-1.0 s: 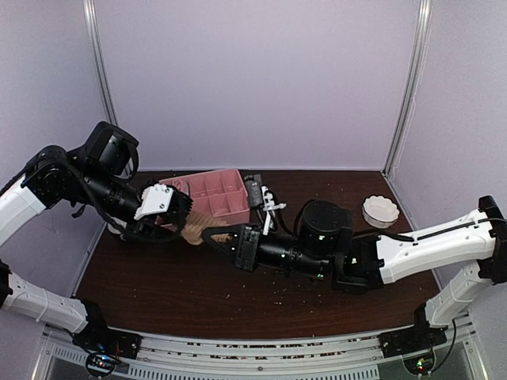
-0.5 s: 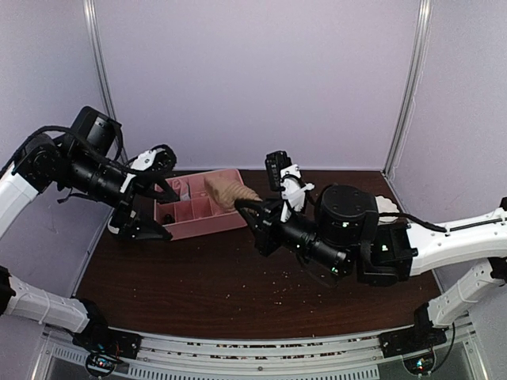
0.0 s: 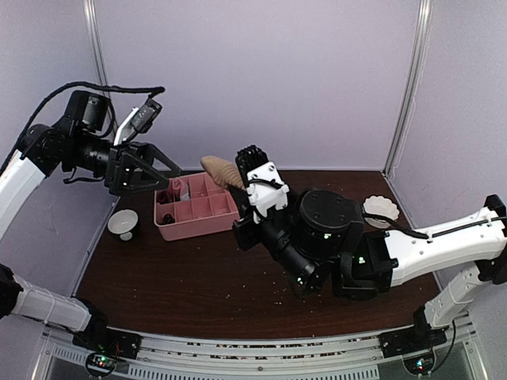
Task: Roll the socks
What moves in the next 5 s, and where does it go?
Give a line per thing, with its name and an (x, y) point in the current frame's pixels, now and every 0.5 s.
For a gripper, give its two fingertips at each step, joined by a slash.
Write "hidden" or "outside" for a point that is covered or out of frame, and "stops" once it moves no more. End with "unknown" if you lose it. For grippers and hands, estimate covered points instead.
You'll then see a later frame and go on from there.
tan rolled sock: (223, 173) (203, 180) (183, 187) (172, 188) (183, 184) hidden hidden (165, 183) (175, 177) (176, 193) (182, 206)
robot's left gripper: (181, 173)/(168, 184) (191, 187)/(181, 182) (194, 181)/(182, 169) (190, 182)/(179, 170) (183, 189)/(175, 177) (184, 190)/(177, 180) (184, 185)/(180, 178) (184, 181)/(183, 180) (183, 170)/(183, 170) (177, 181)/(179, 183) (186, 194)/(188, 195)
robot's right gripper: (232, 185)/(236, 183) (213, 181)/(217, 179) (193, 193)/(197, 191) (191, 201)/(194, 198) (203, 193)/(206, 191) (186, 199)/(188, 197) (182, 197)/(185, 195) (178, 197)/(181, 195) (197, 214)/(225, 198) (249, 212)/(278, 203) (253, 220)/(280, 210)

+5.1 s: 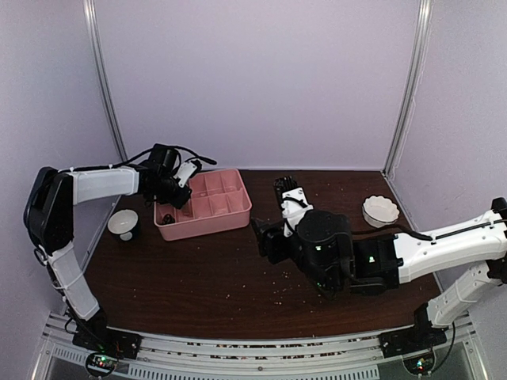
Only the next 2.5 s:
robot's left gripper: (186, 194)/(188, 196) (180, 195)/(192, 204) (157, 168)/(180, 184) (126, 200)/(149, 212) (119, 201)/(143, 210) (115, 203)/(141, 210)
robot's right gripper: (253, 220)/(280, 211) (263, 213)/(293, 205) (291, 204)/(329, 198) (390, 196)/(420, 207) (388, 200)/(418, 205) (387, 198)/(414, 203)

